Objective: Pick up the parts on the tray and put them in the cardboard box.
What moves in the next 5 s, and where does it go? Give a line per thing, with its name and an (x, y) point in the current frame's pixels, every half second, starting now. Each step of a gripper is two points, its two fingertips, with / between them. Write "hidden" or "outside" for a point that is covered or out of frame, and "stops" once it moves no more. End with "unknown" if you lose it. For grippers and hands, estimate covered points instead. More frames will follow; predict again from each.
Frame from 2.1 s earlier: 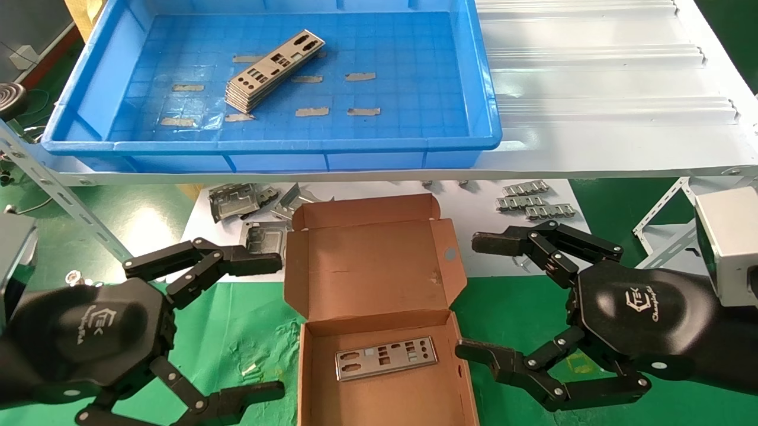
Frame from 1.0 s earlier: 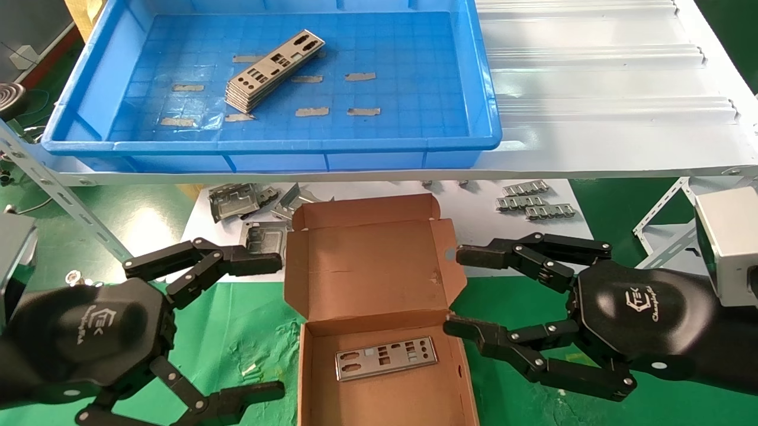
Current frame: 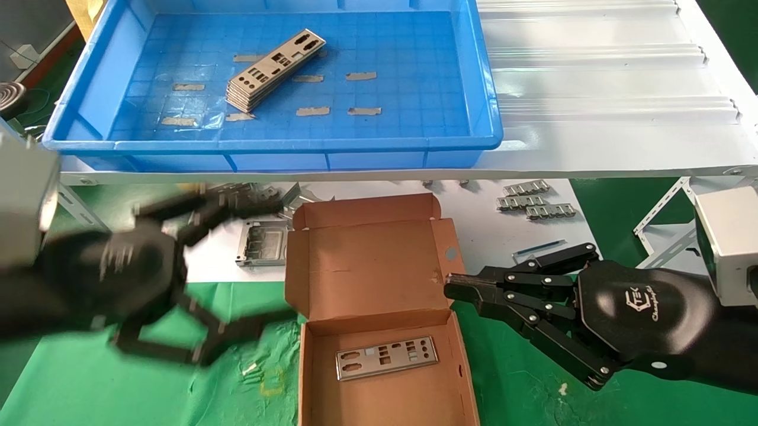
perforated metal I/O plate: (276, 64) (276, 64) (276, 64) (276, 64) (276, 64) (276, 64) (277, 63) (277, 62) (280, 60) (282, 46) (315, 63)
robot's left gripper: (284, 271)/(269, 194) (302, 113)/(272, 69) (309, 75)/(275, 39) (299, 62)/(262, 29) (295, 60)/(257, 30) (294, 63)/(256, 32) (295, 63)/(262, 35) (293, 57)/(270, 38) (291, 52)/(277, 40) (294, 37)/(280, 24) (318, 71)/(308, 52)
robot's right gripper: (445, 287)/(446, 279) (446, 286)/(446, 281) (446, 286)/(446, 281) (445, 291)/(447, 275) (448, 311)/(454, 259) (457, 337)/(467, 243) (463, 346)/(473, 238) stops

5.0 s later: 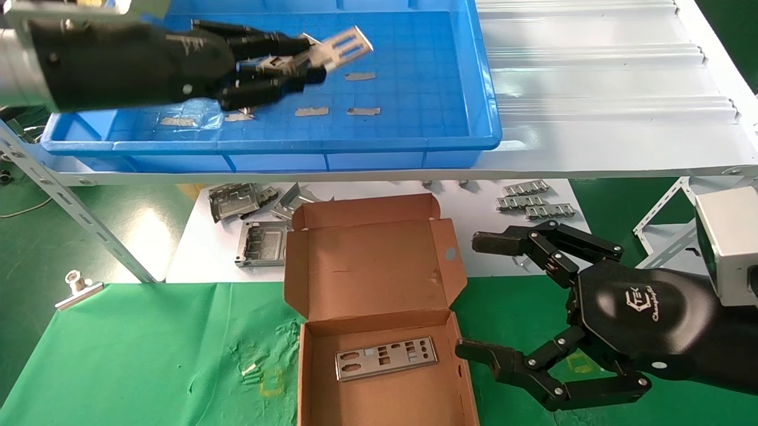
perforated metal I/O plate: (315, 63) (344, 198) (372, 334) (381, 362) stops
robot's left gripper: (318, 71)/(308, 52) (345, 241)/(343, 216) (369, 355)/(369, 332) (384, 362)/(382, 339) (389, 370)/(385, 332) (387, 379)/(380, 320) (368, 361)/(359, 297) (340, 341)/(330, 273) (307, 338)/(300, 260) (275, 362)/(273, 265) (265, 380)/(266, 272)

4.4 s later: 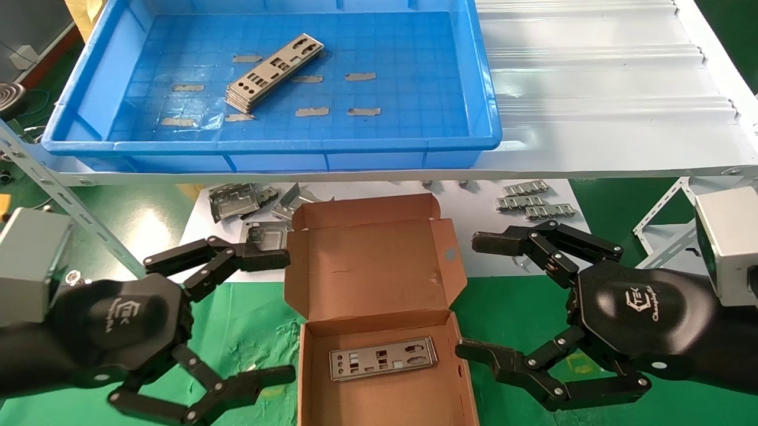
robot's left gripper: (281, 354)/(277, 262) (265, 380)/(266, 273) (266, 376)/(267, 271) stops

